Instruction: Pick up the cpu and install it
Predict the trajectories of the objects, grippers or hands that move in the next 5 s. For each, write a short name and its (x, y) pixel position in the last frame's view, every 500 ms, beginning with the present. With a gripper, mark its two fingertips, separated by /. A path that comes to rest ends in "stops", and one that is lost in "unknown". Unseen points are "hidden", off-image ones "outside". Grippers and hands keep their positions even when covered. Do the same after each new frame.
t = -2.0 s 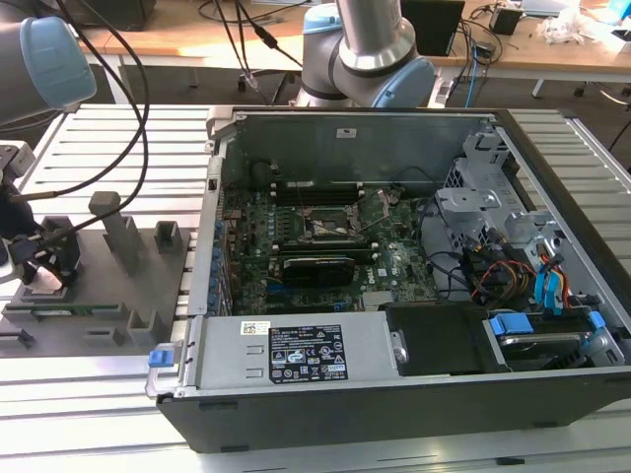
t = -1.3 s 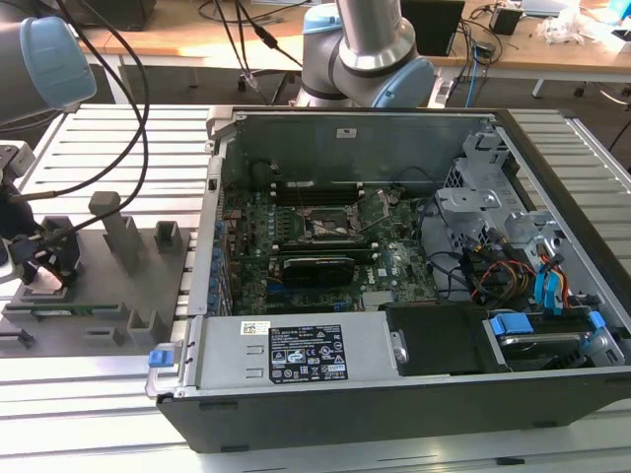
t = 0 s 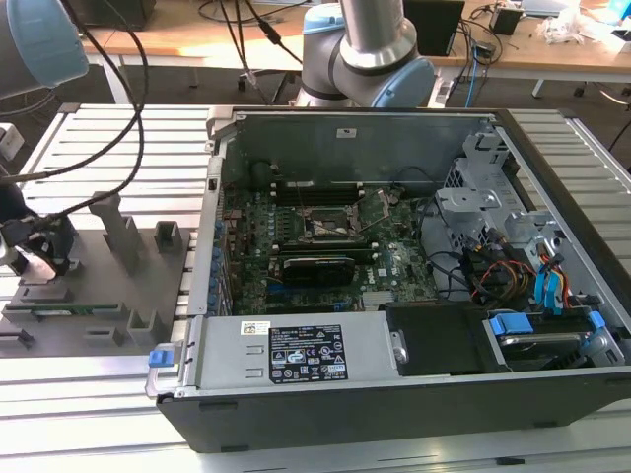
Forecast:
square silver CPU chip: (38, 270) (30, 260) (25, 253) (19, 243) (14, 237) (7, 227) (3, 218) (0, 209) hidden hidden hidden
gripper: (65, 274)/(31, 275) (56, 261)/(21, 262) (52, 254)/(16, 255) (45, 245)/(9, 246) (41, 239)/(3, 239) (34, 229)/outside (29, 222)/outside (23, 213)/outside (16, 204)/outside (10, 195)/outside (4, 186)/outside

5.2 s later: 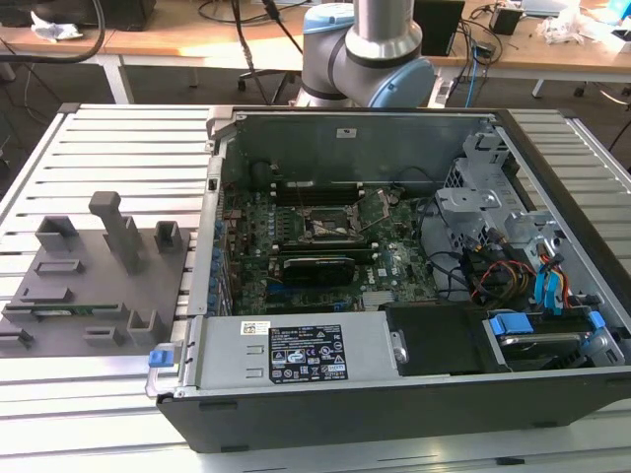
gripper: (2, 183)/outside outside outside outside outside outside (6, 156)/outside (18, 156)/outside (25, 156)/outside (33, 156)/outside (39, 156)/outside

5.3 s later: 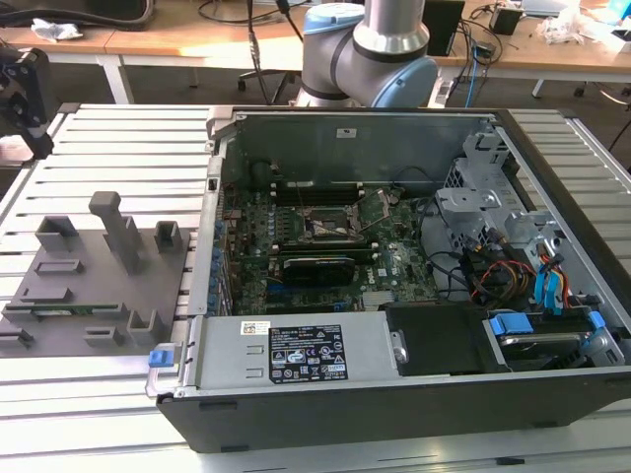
square silver CPU chip: (13, 151) (22, 151) (31, 151) (44, 151) (58, 151) (72, 151) (80, 151) (88, 151) (98, 151) (108, 151) (118, 151)
gripper: (43, 156)/outside (52, 156)/(7, 156) (62, 156)/(16, 156) (76, 156)/(30, 156) (91, 156)/(46, 156) (101, 156)/(56, 156) (110, 156)/(65, 156) (117, 156)/(72, 156) (125, 156)/(81, 156) (136, 156)/(91, 156) (144, 156)/(100, 156)

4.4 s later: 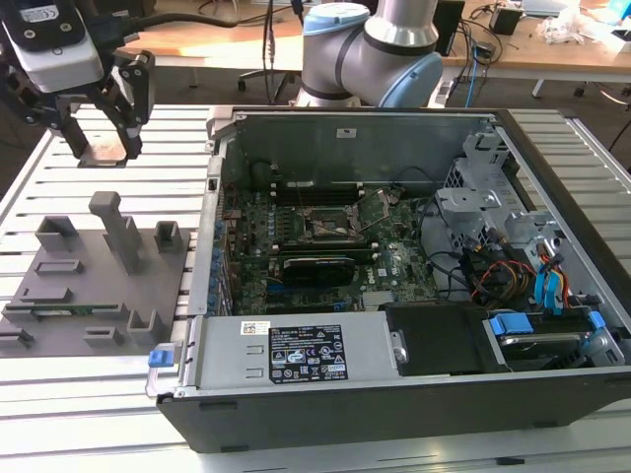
square silver CPU chip: (106, 151) (116, 151) (126, 151) (135, 151) (142, 151) (151, 151) (158, 151) (166, 151) (174, 151) (184, 151) (199, 151)
gripper: (133, 156)/(89, 156) (143, 156)/(98, 156) (154, 156)/(109, 156) (162, 156)/(118, 156) (170, 156)/(126, 156) (178, 156)/(134, 156) (186, 156)/(142, 156) (193, 156)/(150, 156) (201, 156)/(157, 156) (212, 156)/(168, 156) (223, 156)/(180, 156)

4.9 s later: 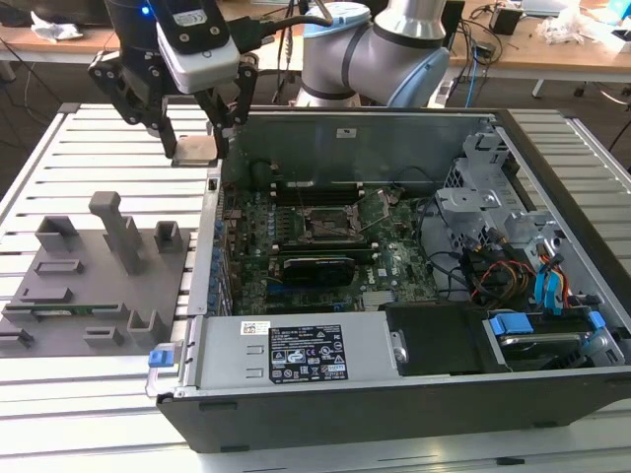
square silver CPU chip: (195, 151) (212, 151) (225, 151) (232, 151) (238, 151) (245, 152) (250, 152) (254, 153) (261, 153) (268, 153) (275, 153)
gripper: (221, 156)/(177, 156) (239, 156)/(196, 156) (250, 156)/(207, 156) (260, 156)/(217, 156) (262, 156)/(220, 156) (268, 157)/(225, 157) (273, 158)/(230, 158) (275, 158)/(233, 158) (283, 158)/(241, 158) (290, 158)/(248, 158) (296, 158)/(254, 158)

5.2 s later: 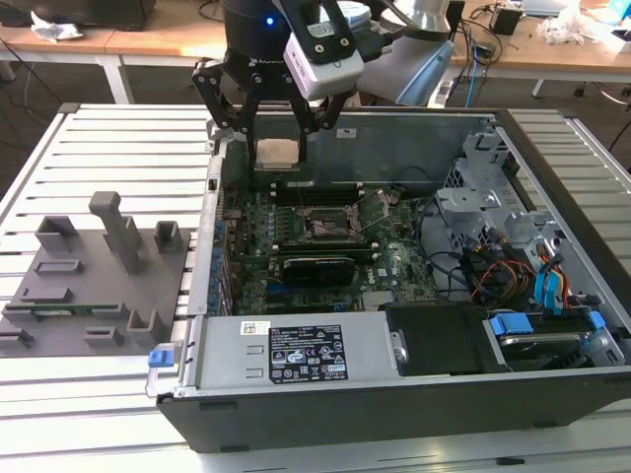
square silver CPU chip: (277, 154) (286, 160) (294, 169) (298, 176) (300, 185) (302, 190) (302, 193) (302, 194) (301, 195) stops
gripper: (299, 160)/(257, 159) (308, 166)/(267, 166) (315, 175)/(275, 175) (318, 182)/(279, 182) (319, 190)/(282, 190) (320, 195)/(283, 195) (319, 199)/(283, 199) (319, 199)/(283, 199) (319, 200)/(283, 200) stops

